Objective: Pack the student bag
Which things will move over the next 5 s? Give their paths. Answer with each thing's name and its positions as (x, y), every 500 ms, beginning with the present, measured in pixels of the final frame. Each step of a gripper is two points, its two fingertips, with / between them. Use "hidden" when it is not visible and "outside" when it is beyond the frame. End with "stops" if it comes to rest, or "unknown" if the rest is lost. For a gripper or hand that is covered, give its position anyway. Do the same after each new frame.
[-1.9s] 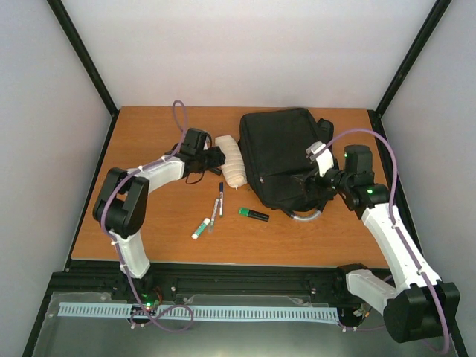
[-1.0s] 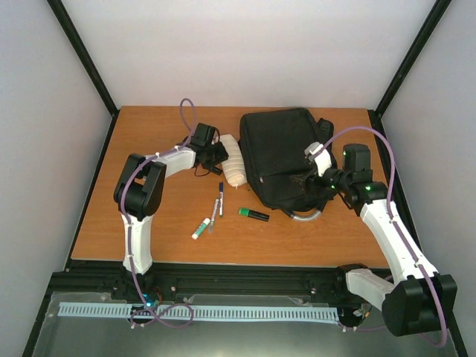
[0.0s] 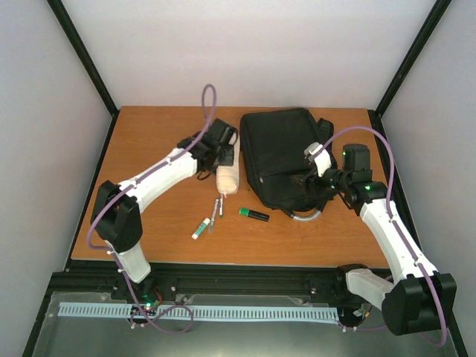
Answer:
beige pencil case: (228, 164) (230, 187) (231, 210) (228, 221) (224, 218) (228, 216) (231, 214) (231, 210) (233, 210) (245, 213) (255, 215)
robot's left gripper: (222, 154)/(223, 154) (231, 190)/(232, 190) (235, 214)/(238, 216) (223, 212)/(243, 225) (197, 225)/(220, 227) (202, 233)/(217, 233) (199, 232)/(220, 231) (206, 228)/(220, 226) (211, 225)/(215, 225) (208, 217)/(211, 217) (223, 218)/(225, 220)
robot's right gripper: (291, 178)/(306, 164) (296, 175)/(312, 163) (298, 174)/(315, 163) (298, 174)/(315, 163) (293, 179)/(307, 167) (292, 180)/(306, 167) (291, 180)/(305, 168) (291, 180)/(305, 169) (291, 181)/(304, 169) (289, 173)/(300, 155) (275, 194)/(277, 172)

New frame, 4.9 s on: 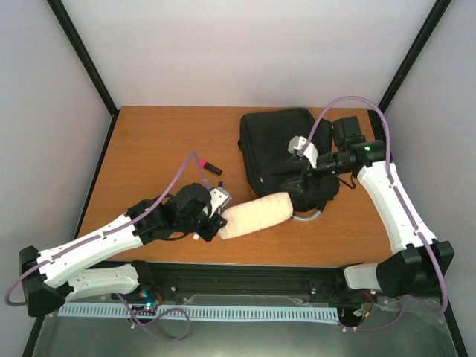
beige pencil case: (255, 216) (256, 212) (284, 197) (316, 181) (347, 164) (347, 163) (347, 163) (340, 180) (330, 197) (316, 196) (302, 187)
robot's left gripper: (223, 220)/(225, 222) (224, 212)/(225, 214) (217, 202)/(224, 211) (232, 189)/(248, 205) (277, 185)/(289, 200) (288, 191)/(297, 207) (291, 190)/(291, 190) (288, 156)/(288, 156) (289, 147)/(290, 148) (294, 147)/(294, 147) (295, 146)/(295, 146)
robot's right gripper: (282, 186)/(288, 164) (266, 212)/(265, 194) (265, 211)/(264, 208) (328, 159)/(331, 158) (351, 172)/(355, 172) (355, 170)/(359, 169) (352, 172)/(356, 171) (354, 179)/(358, 176) (343, 211)/(346, 207) (322, 201)/(324, 198) (307, 189)/(309, 188)

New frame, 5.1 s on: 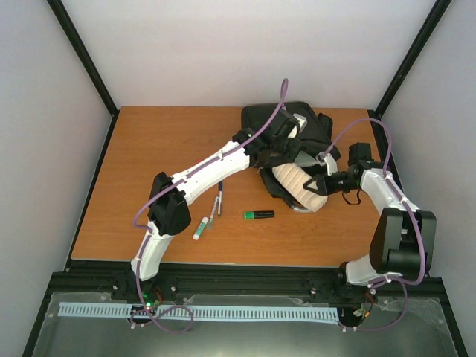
beige pencil case: (299, 186) (292, 178) (286, 178) (285, 183) (283, 185) (282, 185) (279, 182) (274, 170) hidden hidden hidden
black backpack: (289, 153) (289, 152) (281, 148) (279, 152) (278, 154) stops
robot's left gripper: (295, 146)/(295, 146) (297, 146)/(297, 146) (293, 154)/(293, 154) (288, 152)/(288, 152) (281, 154)/(281, 154) (280, 154)/(280, 154) (280, 155)/(280, 155) (280, 155)/(280, 155) (278, 154)/(278, 154) (278, 155)/(278, 155) (277, 160)/(277, 160)
robot's right gripper: (304, 186)/(307, 186) (295, 175)/(297, 176) (288, 175)/(293, 178) (291, 181)/(301, 183) (294, 191)/(307, 188) (306, 202)/(306, 202) (296, 205)/(296, 204) (281, 185)/(282, 185) (272, 174)/(272, 174) (281, 180)/(281, 178) (291, 194)/(302, 178)

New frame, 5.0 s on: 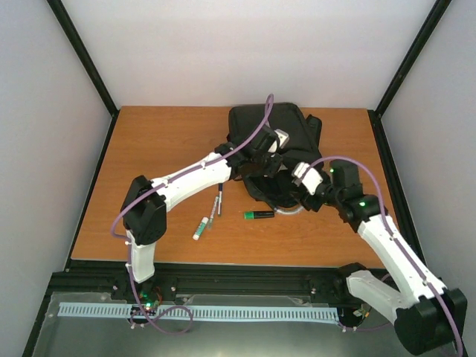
robot's left gripper: (277, 161)/(277, 161) (272, 179)/(281, 186) (258, 171)/(280, 185) (238, 190)/(260, 205) (214, 191)/(240, 202) (225, 198)/(241, 204) (222, 186)/(235, 188) (231, 182)/(240, 185) (239, 185)/(239, 186) (245, 199)/(245, 199) (260, 207)/(260, 207)
robot's right gripper: (291, 193)/(303, 176) (303, 175)/(325, 163) (304, 180)/(325, 167) (304, 180)/(325, 167) (304, 181)/(325, 168) (303, 182)/(324, 169) (303, 178)/(319, 169) (291, 170)/(298, 169) (288, 174)/(295, 173) stops

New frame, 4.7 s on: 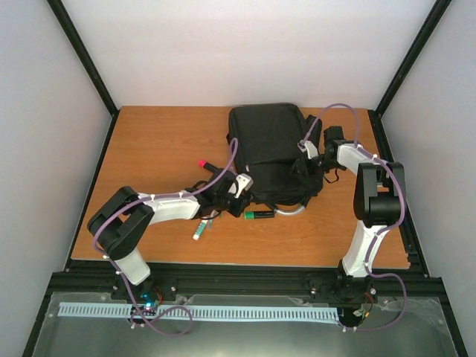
robot's left gripper: (250, 204)/(250, 204) (270, 212)/(270, 212) (276, 210)/(282, 216) (254, 192)/(268, 200) (244, 194)/(259, 196) (265, 192)/(278, 193) (272, 194)/(285, 197) (254, 202)/(268, 206) stops
robot's right gripper: (288, 174)/(295, 173) (289, 174)/(296, 174) (293, 172)/(301, 170) (301, 187)/(312, 180) (294, 211)/(302, 202) (304, 201)/(313, 195) (318, 203)/(327, 197) (311, 210)/(318, 204) (307, 203)/(313, 198) stops

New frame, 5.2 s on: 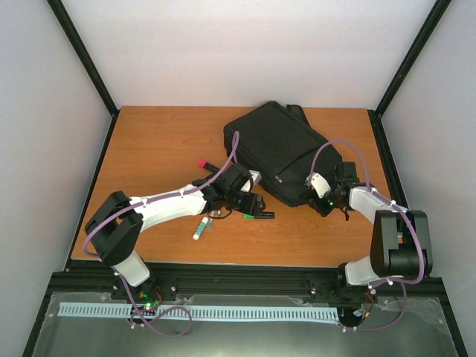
robot's left gripper: (251, 203)/(265, 208) (252, 202)/(266, 206) (261, 201)/(276, 202) (278, 199)/(290, 195) (289, 198)/(289, 198) (282, 201)/(282, 201) (261, 199)/(261, 199) (250, 185)/(263, 184) (244, 198)/(257, 194) (261, 195)/(261, 195) (263, 195)/(264, 195)
robot's right gripper: (310, 205)/(313, 202) (314, 203)/(314, 203) (320, 207)/(320, 207) (318, 208)/(318, 208) (315, 210)/(315, 210) (329, 205)/(329, 205) (327, 208)/(327, 208) (315, 207)/(315, 207) (302, 209)/(303, 209) (307, 209)/(307, 209) (326, 203)/(327, 203)

